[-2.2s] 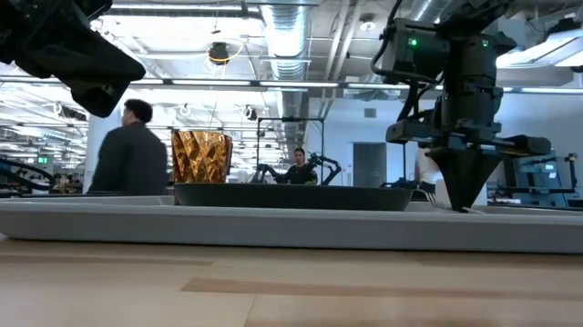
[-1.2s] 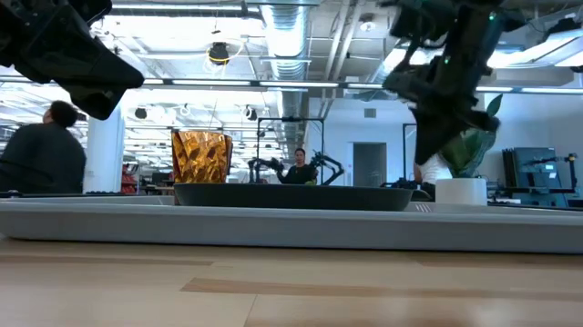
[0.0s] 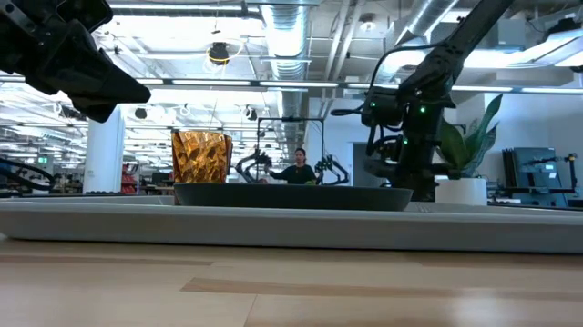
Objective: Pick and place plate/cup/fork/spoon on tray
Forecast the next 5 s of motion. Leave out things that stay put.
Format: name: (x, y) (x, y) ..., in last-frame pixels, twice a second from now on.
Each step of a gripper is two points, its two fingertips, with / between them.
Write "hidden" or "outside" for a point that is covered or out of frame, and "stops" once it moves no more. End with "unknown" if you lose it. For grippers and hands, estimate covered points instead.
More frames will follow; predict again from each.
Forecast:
red-handled spoon: hidden hidden (404, 178) (419, 161) (430, 192) (420, 206) hidden hidden hidden hidden hidden
robot's left gripper: (147, 96)/(147, 96) (146, 99)/(146, 99) (147, 99)/(147, 99) (169, 111)/(169, 111) (158, 135)/(158, 135) (161, 133)/(161, 133) (161, 133)/(161, 133) (160, 134)/(160, 134) (158, 135)/(158, 135) (148, 137)/(148, 137) (149, 137)/(149, 137)
robot's right gripper: (397, 210)/(406, 210) (401, 208)/(403, 208) (394, 177)/(395, 177) (406, 152)/(406, 152) (417, 193)/(417, 193) (407, 203)/(408, 203) (407, 216)/(409, 216) (407, 216)/(417, 215) (420, 189)/(432, 187) (450, 204)/(458, 203) (441, 213)/(449, 212)

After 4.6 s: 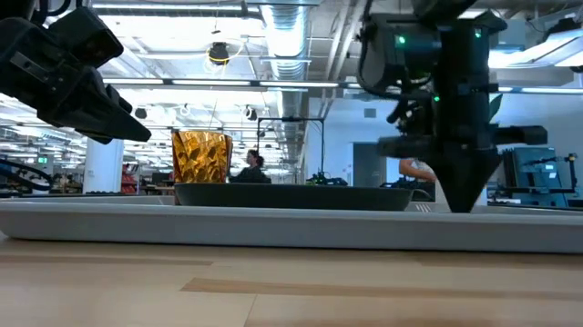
silver fork: (452, 212) (443, 212) (438, 212) (434, 212) (434, 212) (431, 212) stops
robot's left gripper: (148, 137)/(148, 137) (149, 137)/(149, 137) (149, 137)/(149, 137) (148, 138)/(148, 138) (146, 141)/(146, 141) (146, 141)/(146, 141) (146, 142)/(146, 142) (145, 142)/(145, 142) (140, 142)/(140, 142) (147, 97)/(147, 97) (155, 62)/(155, 62)
robot's right gripper: (454, 210)/(462, 209) (438, 213)/(446, 212) (435, 212)/(443, 211) (433, 210)/(441, 209) (434, 210)/(442, 209) (430, 203)/(437, 202) (427, 207)/(435, 206) (432, 189)/(434, 189) (400, 159)/(400, 159) (390, 148)/(391, 148) (383, 100)/(383, 100)

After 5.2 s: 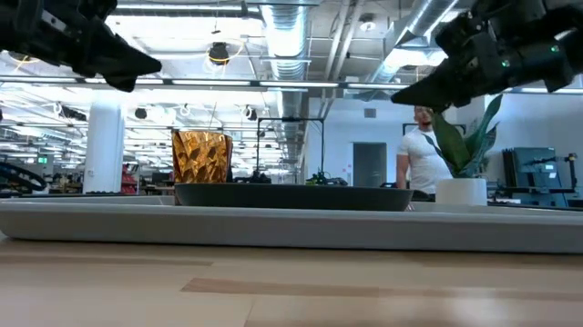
robot's left gripper: (160, 66)/(160, 66) (171, 83)/(171, 83) (166, 90)/(166, 90) (156, 90)/(156, 90) stops
robot's right gripper: (391, 96)/(391, 96) (413, 88)/(413, 88) (419, 85)/(419, 85) (439, 87)/(439, 87) (446, 96)/(446, 96) (445, 102)/(445, 102) stops

